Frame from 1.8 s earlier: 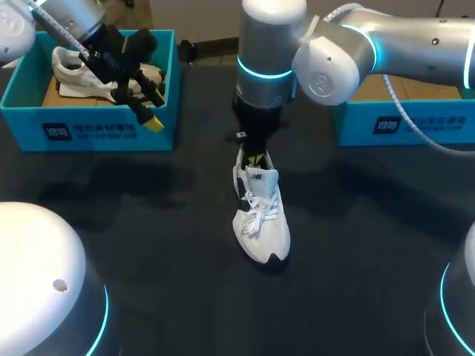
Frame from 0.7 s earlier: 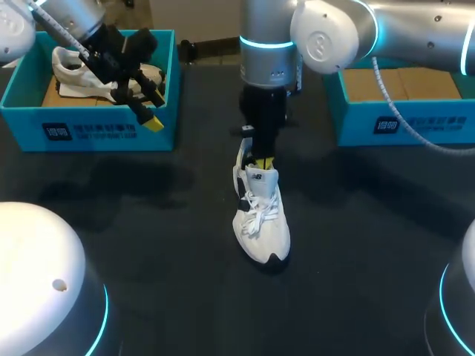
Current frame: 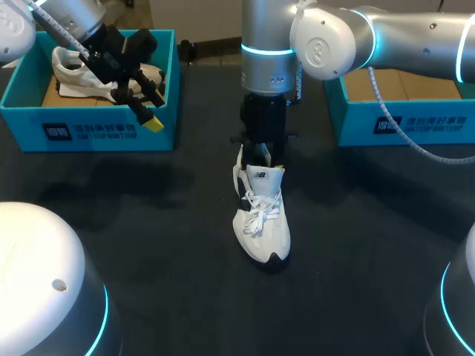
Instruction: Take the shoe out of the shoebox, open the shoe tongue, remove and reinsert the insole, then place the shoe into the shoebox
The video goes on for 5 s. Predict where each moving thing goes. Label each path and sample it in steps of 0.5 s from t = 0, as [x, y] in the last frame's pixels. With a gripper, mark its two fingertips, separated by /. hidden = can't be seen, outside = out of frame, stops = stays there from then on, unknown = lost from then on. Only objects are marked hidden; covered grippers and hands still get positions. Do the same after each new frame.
robot's right gripper: [253, 180]/[271, 178] [241, 186]/[278, 179] [239, 181]/[276, 174] [245, 171]/[283, 164] [244, 175]/[285, 167] [255, 186]/[273, 184] [257, 183]/[269, 181] [258, 178]/[265, 176] [257, 178]/[265, 176] [252, 169]/[265, 162] [256, 149]/[270, 129]

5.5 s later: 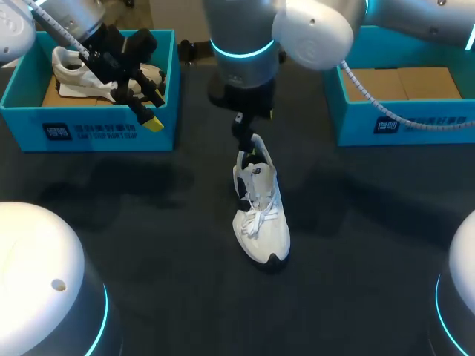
white sneaker with black toe tip: [260, 205] [260, 205] [260, 205] [260, 205] [261, 204] [264, 189] [270, 165] [275, 141] [290, 119] [313, 98] [336, 77]
robot's right gripper: [252, 152]/[266, 120] [246, 154]/[251, 121] [252, 151]/[253, 120] [255, 159]/[253, 130] [256, 155]/[255, 139] [256, 150]/[256, 147] [258, 137]/[258, 133] [262, 101]/[262, 97] [281, 56]/[281, 52] [282, 53]/[282, 49] [313, 30]/[313, 26]

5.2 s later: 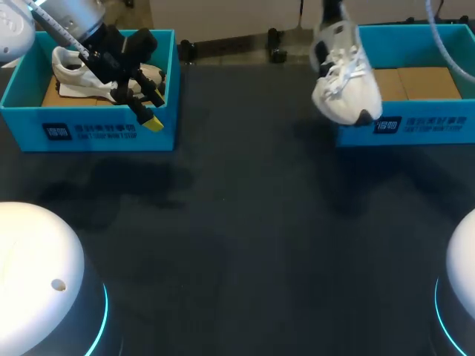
white sneaker with black toe tip: [345, 68] [396, 55] [435, 51] [457, 54] [473, 58] [472, 57] [463, 40] [454, 32] [450, 29] [447, 28] [442, 29]
robot's right gripper: [333, 21]/[333, 17] [384, 5]/[384, 2] [430, 5]/[430, 1] [433, 6]/[433, 3] outside outside outside outside outside outside outside

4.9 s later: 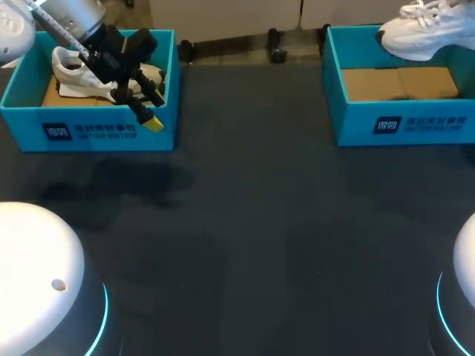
white sneaker with black toe tip: [445, 27] [432, 39] [421, 50] [416, 61] [412, 73] [411, 82] [411, 91] [410, 98] stops
robot's right gripper: outside outside outside outside outside [471, 78]/outside [470, 87]/[474, 87] [465, 99]/[469, 99] [463, 103]/[467, 103] [460, 101]/[471, 100] [461, 88]/outside

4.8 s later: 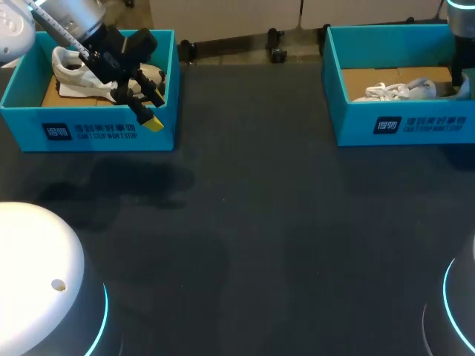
robot's left gripper: [161, 106]/[159, 128] [161, 106]/[159, 128] [161, 106]/[159, 128] [161, 106]/[159, 128] [161, 106]/[159, 128] [161, 106]/[159, 128] [161, 106]/[159, 128] [152, 106]/[147, 130] [115, 86]/[94, 111] [117, 81]/[94, 103] [97, 82]/[66, 100]
robot's right gripper: [462, 92]/outside [458, 79]/outside [451, 66]/outside [443, 64]/outside [446, 56]/outside [440, 68]/outside [442, 72]/outside stops

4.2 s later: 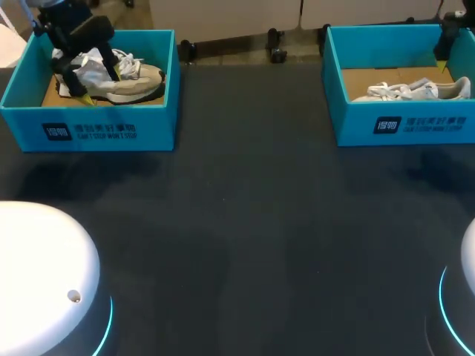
robot's left gripper: [115, 82]/[92, 105] [116, 81]/[93, 102] [87, 82]/[51, 96] [70, 77]/[30, 80] [70, 79]/[30, 80] [58, 69]/[21, 71] [53, 54]/[19, 51] [61, 50]/[28, 46] [63, 50]/[31, 46] [60, 49]/[28, 44] [60, 49]/[37, 45]

